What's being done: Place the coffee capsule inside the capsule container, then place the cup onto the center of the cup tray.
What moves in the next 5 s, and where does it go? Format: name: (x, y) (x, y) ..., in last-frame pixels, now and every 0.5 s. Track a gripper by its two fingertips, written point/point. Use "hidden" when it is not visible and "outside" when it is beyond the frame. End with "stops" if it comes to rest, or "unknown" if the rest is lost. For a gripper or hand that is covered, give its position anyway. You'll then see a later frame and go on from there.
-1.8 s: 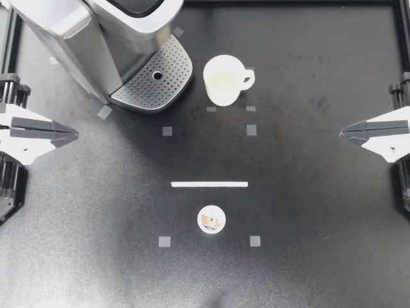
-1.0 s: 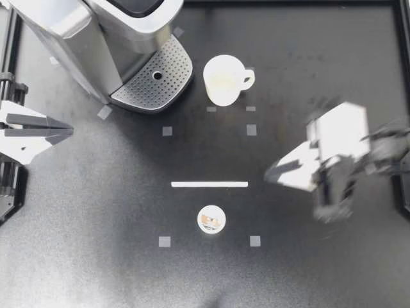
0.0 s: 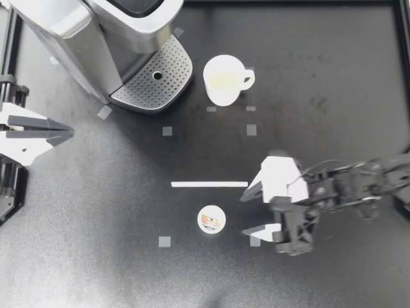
white coffee capsule with red label: (211, 219) (211, 219) (211, 220) (210, 222) (209, 222) (208, 222) (211, 211) (220, 190) (231, 169) (233, 162) (233, 162)
robot's left gripper: (67, 131)/(67, 138) (65, 130)/(64, 136) (65, 130)/(64, 136) (65, 129)/(64, 136) (65, 130)/(64, 136) (65, 130)/(64, 136) (75, 129)/(75, 136) (143, 104)/(143, 110) (148, 85)/(149, 91) (162, 58)/(163, 62) (162, 45)/(163, 48)
robot's right gripper: (247, 240)/(246, 194) (230, 244)/(229, 199) (222, 246)/(220, 201) (217, 247)/(214, 202) (211, 246)/(207, 200) (212, 243)/(208, 204) (207, 238)/(205, 207) (220, 206)/(221, 174) (234, 178)/(237, 147) stops

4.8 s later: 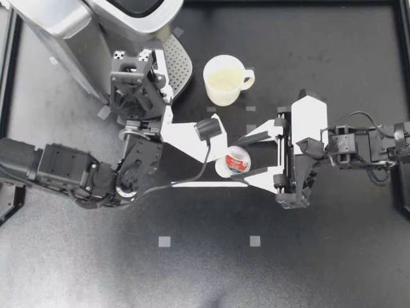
white coffee capsule with red label: (233, 162) (232, 161) (231, 159) (227, 149) (212, 97) (201, 30) (182, 15) (174, 15) (166, 14) (160, 14) (158, 14)
silver and black coffee machine lid: (136, 9) (134, 7) (133, 6) (130, 4) (121, 2) (113, 1) stops
robot's left gripper: (162, 46)/(163, 50) (158, 34)/(159, 37) (144, 4)/(146, 7) outside outside outside outside outside outside outside outside
robot's right gripper: (236, 176)/(239, 145) (236, 176)/(239, 145) (236, 176)/(239, 145) (234, 170)/(237, 137) (220, 116)/(226, 79) (209, 46)/(222, 9) (181, 30)/outside (171, 26)/outside (164, 30)/outside (156, 32)/outside (153, 39)/outside

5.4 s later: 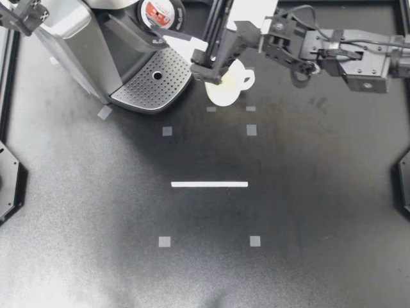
silver and black coffee machine lid: (113, 1) (113, 1) (113, 1) (126, 4) (133, 7) (136, 9) stops
robot's left gripper: outside outside outside outside outside (138, 12)/(140, 16) outside (112, 40)/(115, 46) (115, 74)/(117, 80) (112, 74)/(114, 80) (111, 73)/(113, 79)
robot's right gripper: (153, 35)/outside (187, 42)/outside (235, 37)/outside (247, 36)/outside (251, 35)/outside (259, 47)/(276, 2) (254, 56)/(265, 14) (268, 61)/(271, 21) (261, 73)/(261, 41) (254, 83)/(254, 52) (250, 91)/(249, 61)

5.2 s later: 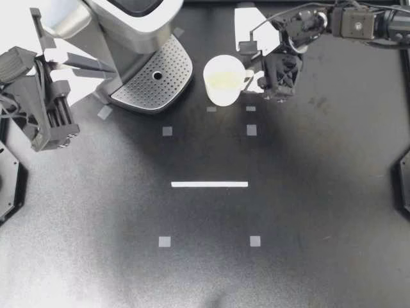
white cup with handle: (225, 80) (224, 79) (215, 78) (193, 74) (177, 68) (168, 64) (165, 61) (163, 60) stops
robot's left gripper: (111, 73)/(113, 79) (112, 74)/(114, 80) (113, 74)/(115, 80) (106, 71)/(108, 78) (105, 71)/(107, 77) (105, 72)/(107, 78) (105, 73)/(107, 79) (105, 73)/(107, 79) (105, 72)/(107, 78) (100, 3)/(103, 8) outside
robot's right gripper: (248, 93)/(247, 64) (247, 88)/(247, 72) (246, 83)/(246, 75) (218, 79)/(218, 71) (201, 72)/(201, 64) (189, 67)/(190, 59) (187, 65)/(188, 57) (185, 66)/(186, 55) (185, 76)/(187, 46) (222, 74)/(227, 43) (236, 77)/(240, 61)

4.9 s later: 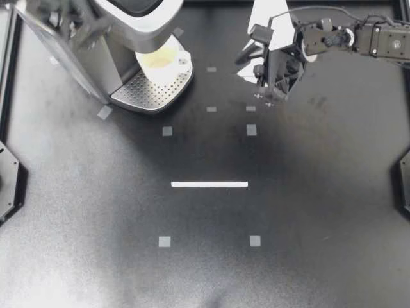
robot's left gripper: outside outside outside outside outside outside outside outside outside/(165, 5) (168, 69)/(168, 75) (153, 87)/(153, 93)
robot's right gripper: (237, 75)/(241, 59) (239, 86)/(243, 70) (240, 87)/(244, 70) (242, 88)/(245, 72) (241, 88)/(245, 72) (241, 87)/(245, 71) (243, 90)/(247, 73) (244, 86)/(248, 69) (243, 89)/(247, 72) (248, 106)/(252, 87) (255, 113)/(260, 91)

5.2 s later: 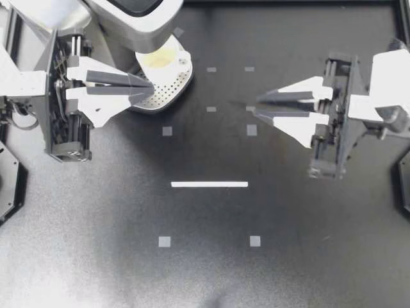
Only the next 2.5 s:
robot's left gripper: (150, 89)/(150, 95) (148, 91)/(148, 97) (155, 97)/(156, 103) stops
robot's right gripper: (259, 113)/(263, 94) (263, 111)/(267, 95) (271, 108)/(274, 91) (271, 106)/(275, 89) stops

